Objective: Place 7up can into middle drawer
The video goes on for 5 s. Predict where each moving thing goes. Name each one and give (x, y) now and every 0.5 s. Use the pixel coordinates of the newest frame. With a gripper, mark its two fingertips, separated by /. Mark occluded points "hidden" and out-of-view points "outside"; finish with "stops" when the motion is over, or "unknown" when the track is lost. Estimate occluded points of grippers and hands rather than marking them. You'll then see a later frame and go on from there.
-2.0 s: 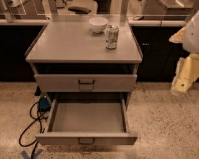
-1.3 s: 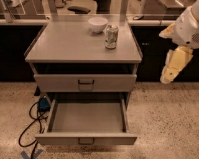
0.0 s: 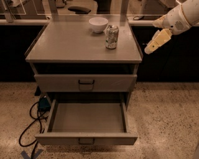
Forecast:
silver 7up can: (112, 37) (112, 37) (112, 37) (112, 37) (112, 37) (107, 37) (103, 38) stops
robot gripper with yellow fingers: (146, 52)/(153, 24) (140, 49)/(146, 23) (133, 46)/(140, 21) (123, 40)/(129, 18) (122, 41)/(127, 19) (113, 46)/(118, 26) (105, 50)/(108, 33) (101, 47)/(107, 30) (99, 47)/(105, 30) (97, 48)/(103, 32) (96, 48)/(102, 32)

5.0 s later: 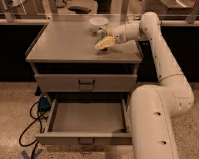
silver 7up can: (102, 38) (101, 39) (101, 39) (107, 37) (124, 31) (129, 28) (130, 32) (142, 37) (146, 45) (147, 55) (140, 67)
robot gripper with yellow fingers: (96, 48)/(102, 32) (95, 44)/(99, 35) (95, 44)/(99, 35) (101, 42)/(105, 33) (118, 38)/(122, 27) (122, 34)/(126, 24) (123, 39)/(128, 27) (133, 45)/(139, 31) (137, 54)/(143, 39) (138, 64)/(144, 48) (130, 76)/(136, 58)

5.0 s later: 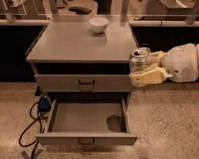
silver 7up can: (140, 67) (125, 75) (118, 81) (86, 101) (43, 135) (40, 143) (50, 139) (61, 128) (68, 122) (75, 117) (91, 105)
robot gripper with yellow fingers: (130, 76)/(136, 58) (114, 84)/(123, 66) (106, 89)/(116, 71) (75, 111)/(86, 91) (32, 149)/(42, 123) (30, 157)/(39, 132) (39, 149)/(49, 127) (51, 137)/(62, 119) (59, 130)/(71, 114) (66, 123)/(78, 109) (83, 109)/(95, 100)

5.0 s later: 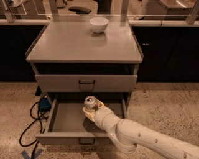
silver 7up can: (91, 105) (90, 106) (89, 108) (89, 109) (91, 109) (94, 109) (95, 111) (97, 111) (98, 111) (97, 111) (93, 109)
robot gripper with yellow fingers: (83, 109)/(95, 100) (82, 109)/(94, 101) (82, 111)/(93, 104) (81, 112)/(92, 106) (85, 112)/(95, 106) (88, 113)/(98, 106) (90, 114)/(100, 107) (92, 115)/(101, 109) (92, 115)/(102, 109) (90, 116)/(104, 109) (85, 120)/(110, 108)

